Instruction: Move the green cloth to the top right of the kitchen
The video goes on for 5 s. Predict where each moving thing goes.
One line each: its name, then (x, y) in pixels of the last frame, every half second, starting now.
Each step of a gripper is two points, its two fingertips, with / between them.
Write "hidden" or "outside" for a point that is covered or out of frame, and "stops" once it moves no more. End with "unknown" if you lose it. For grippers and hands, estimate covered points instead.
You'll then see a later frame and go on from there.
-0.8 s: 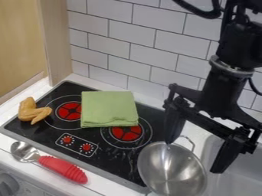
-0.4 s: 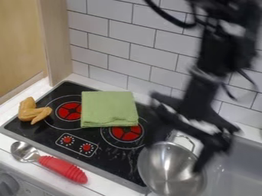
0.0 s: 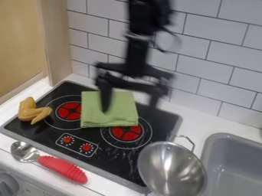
green cloth: (108, 109) (108, 109) (108, 109) (108, 109) (109, 112) (124, 119) (143, 120) (161, 121) (165, 121) stops
black robot gripper: (105, 112)/(151, 110) (98, 111)/(139, 110) (91, 111)/(126, 109) (86, 110)/(117, 109) (87, 113)/(118, 115) (106, 120)/(136, 125) (125, 120)/(154, 128) (144, 120)/(173, 132) (151, 112)/(181, 124) (156, 102)/(187, 114) (143, 89)/(175, 100)

